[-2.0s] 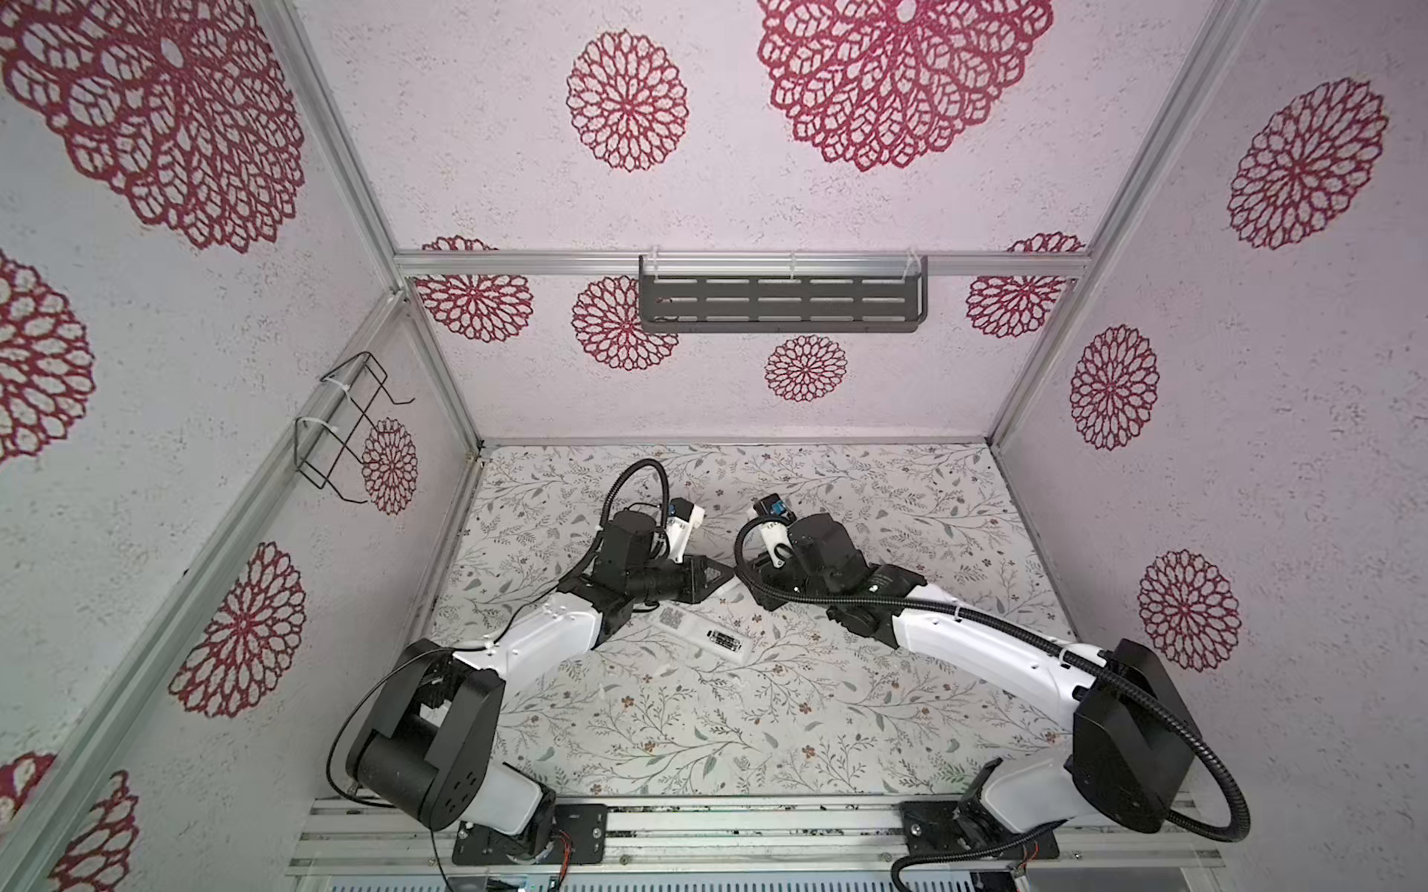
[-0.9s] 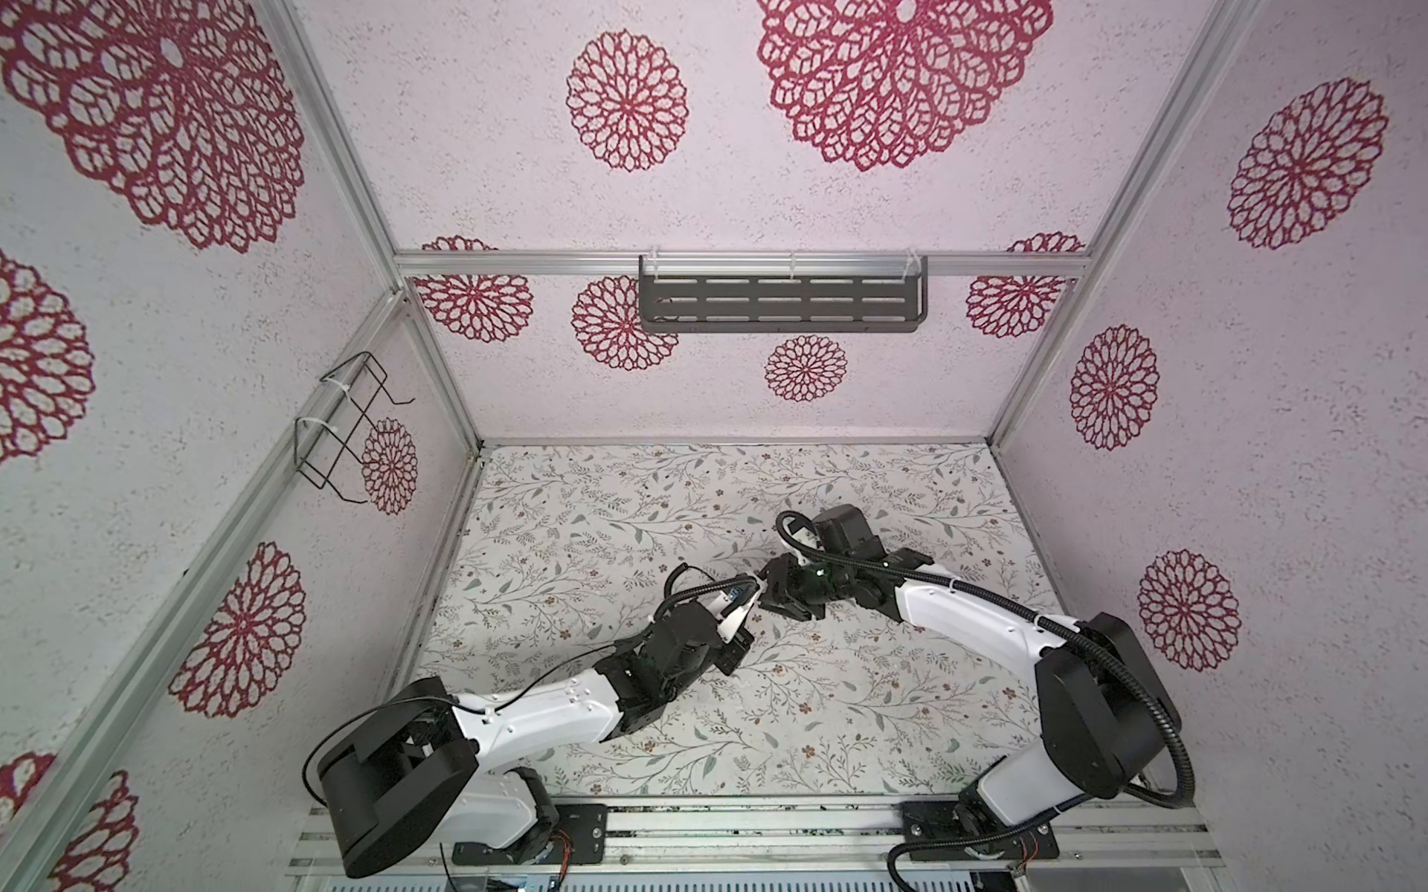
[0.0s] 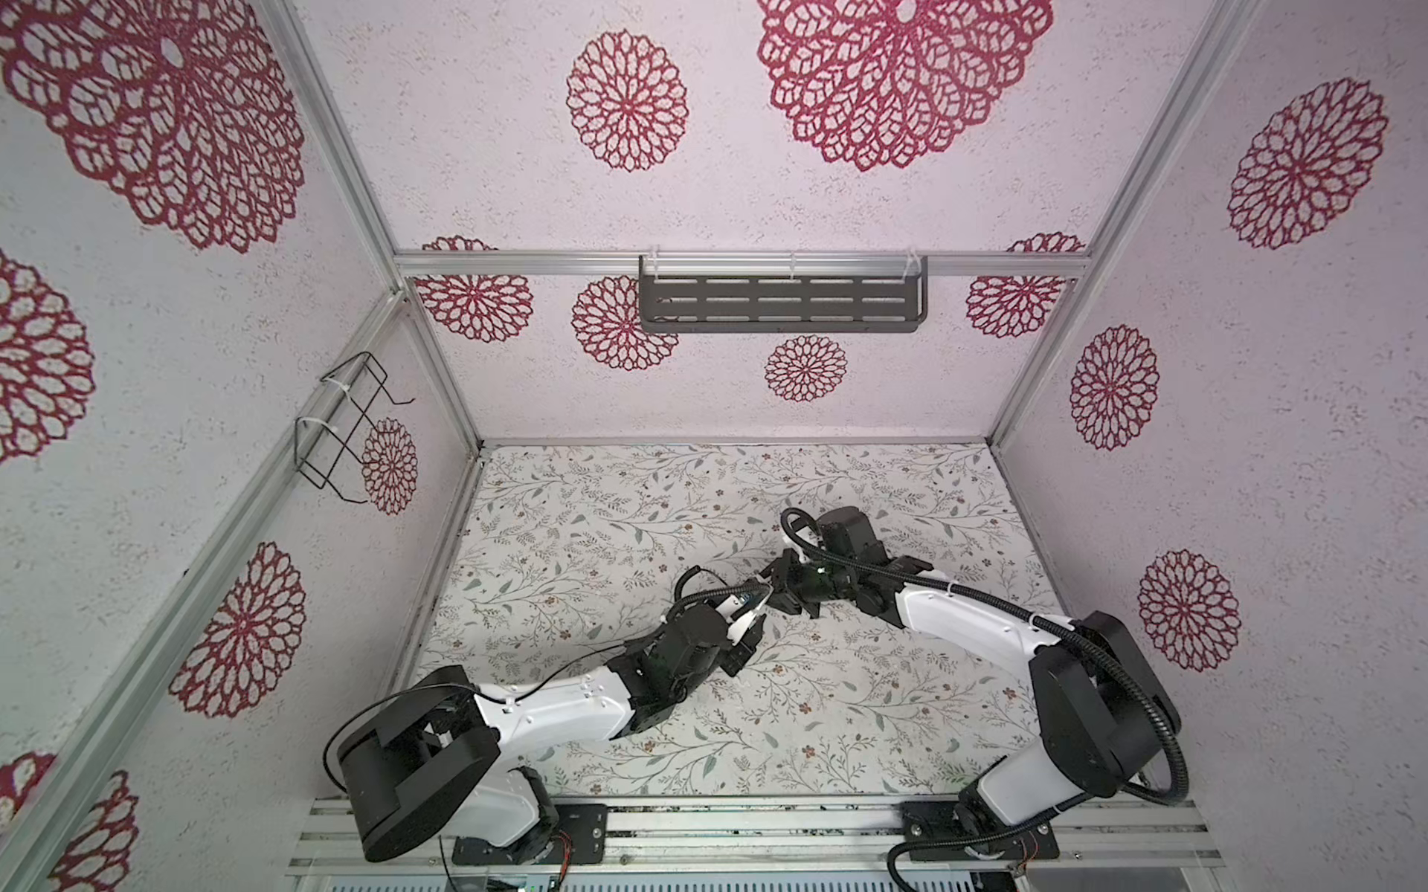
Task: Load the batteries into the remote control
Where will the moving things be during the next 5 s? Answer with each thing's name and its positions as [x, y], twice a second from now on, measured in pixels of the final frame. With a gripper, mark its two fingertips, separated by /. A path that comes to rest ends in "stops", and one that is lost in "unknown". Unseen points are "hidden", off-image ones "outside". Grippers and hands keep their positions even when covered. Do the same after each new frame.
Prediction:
white battery cover: [759, 598] [747, 595] [747, 602] [746, 604] [744, 605] [734, 600] [741, 580] [792, 562] [785, 582] [778, 589] [774, 589]
robot's left gripper: [740, 596]/[763, 616] [720, 570]/[765, 609] [742, 599]/[772, 634] [745, 596]/[769, 626] [759, 611]/[765, 619] [752, 602]/[753, 603] [750, 580]/[752, 580] [802, 559]/[804, 559] [790, 584]/[795, 582] [774, 588]/[793, 576] [725, 583]/[766, 565]
robot's right gripper: [742, 589]/[748, 595] [750, 576]/[755, 577] [746, 580]/[745, 577] [749, 595]/[748, 592] [744, 603]/[742, 600] [739, 581]/[739, 565] [767, 548]/[794, 544] [835, 588]/[874, 596] [841, 587]/[880, 596] [835, 591]/[872, 599] [805, 581]/[841, 587]

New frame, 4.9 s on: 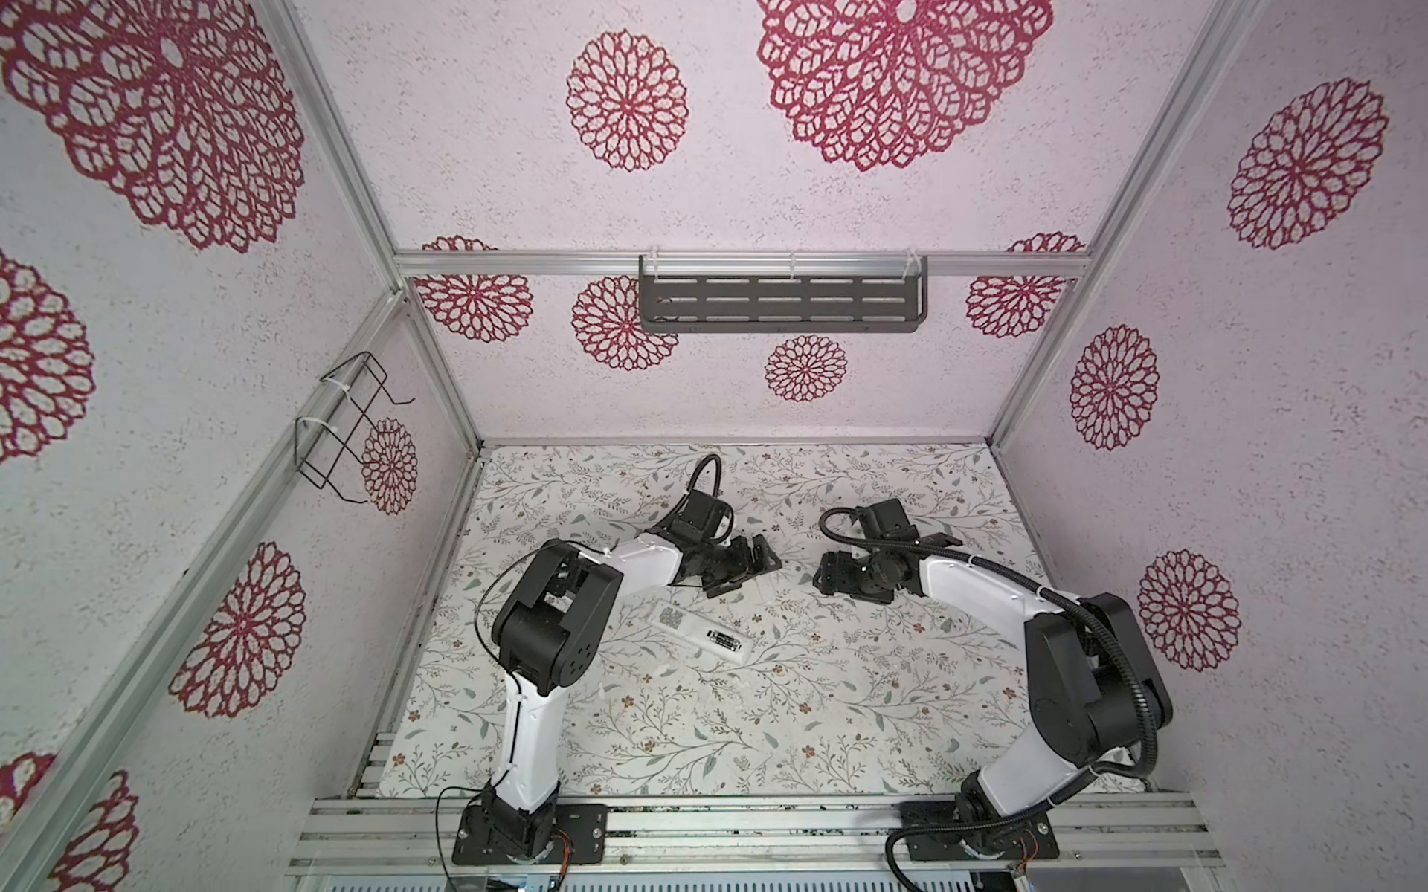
robot's left gripper: [738, 583]/[777, 564] [644, 591]/[687, 569] [608, 600]/[652, 576] [611, 619]/[654, 594] [625, 626]/[666, 603] [629, 628]/[669, 605] [629, 617]/[669, 596] stops
robot's right gripper: [813, 582]/[850, 589] [754, 580]/[787, 579] [753, 583]/[778, 579] [759, 589]/[771, 585] [733, 599]/[741, 592] [715, 632]/[721, 623] [717, 640]/[723, 628] stops

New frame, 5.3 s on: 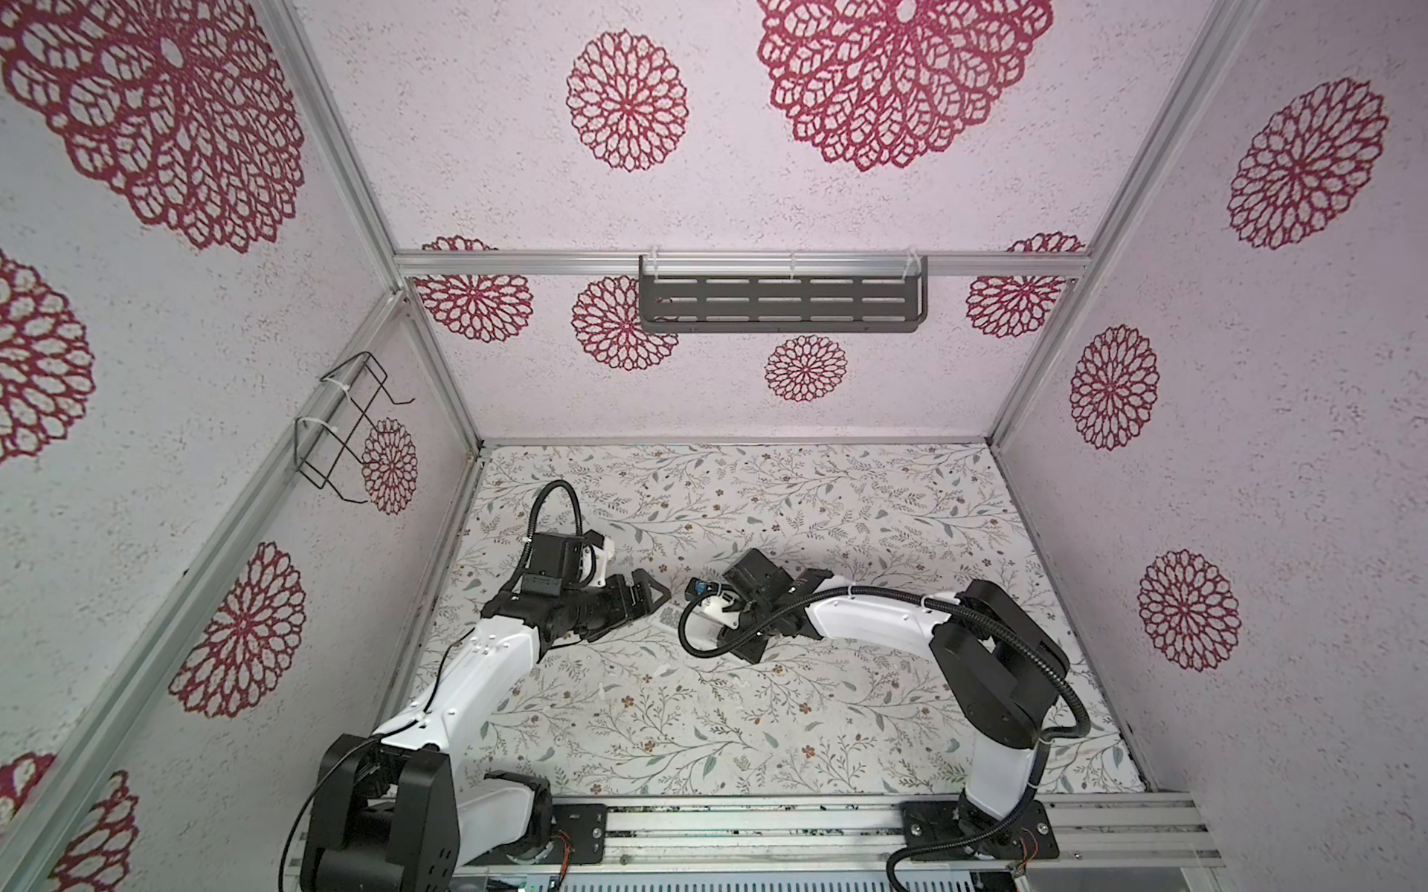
white remote control: [705, 636] [705, 636] [705, 636] [705, 636] [705, 636] [705, 636] [705, 636] [705, 636] [705, 636] [702, 618] [689, 547]
white battery cover: hidden hidden [725, 642] [725, 642] [725, 642] [725, 642] [725, 642] hidden hidden hidden [702, 570]
robot's left gripper: [630, 615]/[670, 595] [630, 616]/[670, 596] [632, 615]/[672, 595] [652, 616]/[690, 601] [653, 612]/[692, 599] [652, 611]/[691, 598] [624, 593]/[665, 577] [622, 594]/[664, 577] [625, 604]/[665, 586] [635, 590]/[672, 579] [663, 556]/[694, 555]
robot's right gripper: [720, 648]/[728, 632] [716, 650]/[730, 624] [715, 611]/[741, 594] [708, 620]/[735, 606] [710, 626]/[737, 612] [715, 626]/[744, 610] [717, 642]/[743, 619] [711, 655]/[731, 630] [714, 665]/[733, 635] [711, 644]/[728, 629] [695, 580]/[704, 577]

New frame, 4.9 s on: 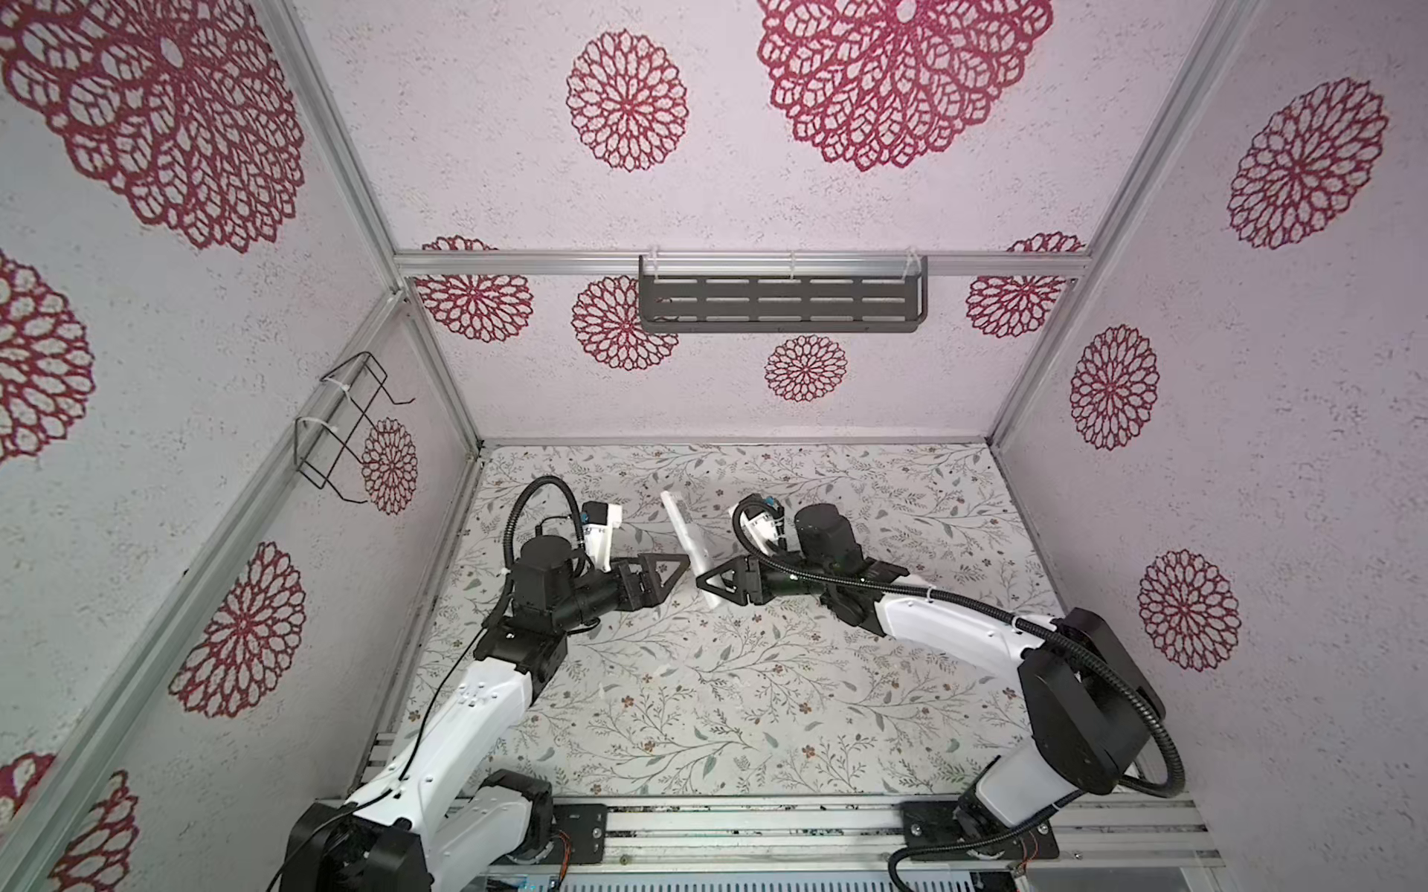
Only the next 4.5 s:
white remote control: [689, 549] [685, 540] [693, 564] [701, 588] [703, 604] stops
white battery cover: [703, 571] [698, 569] [700, 589] [702, 610] [703, 622] hidden hidden hidden hidden hidden
robot's left gripper: [656, 563]/[689, 561] [680, 529]/[703, 532] [694, 522]/[706, 520] [709, 567]/[718, 565] [703, 569]/[713, 571] [694, 571]/[711, 577] [697, 580]/[739, 591] [576, 521]/[633, 515] [489, 556]/[546, 538] [482, 568]/[538, 550]
robot's right gripper: [699, 582]/[710, 577] [693, 574]/[696, 573] [718, 573]/[724, 574] [761, 590]/[792, 583] [803, 601]/[841, 595] [819, 618]/[858, 610] [823, 632]/[862, 622] [825, 614]/[877, 597] [873, 594]/[927, 580] [916, 573]/[975, 574]

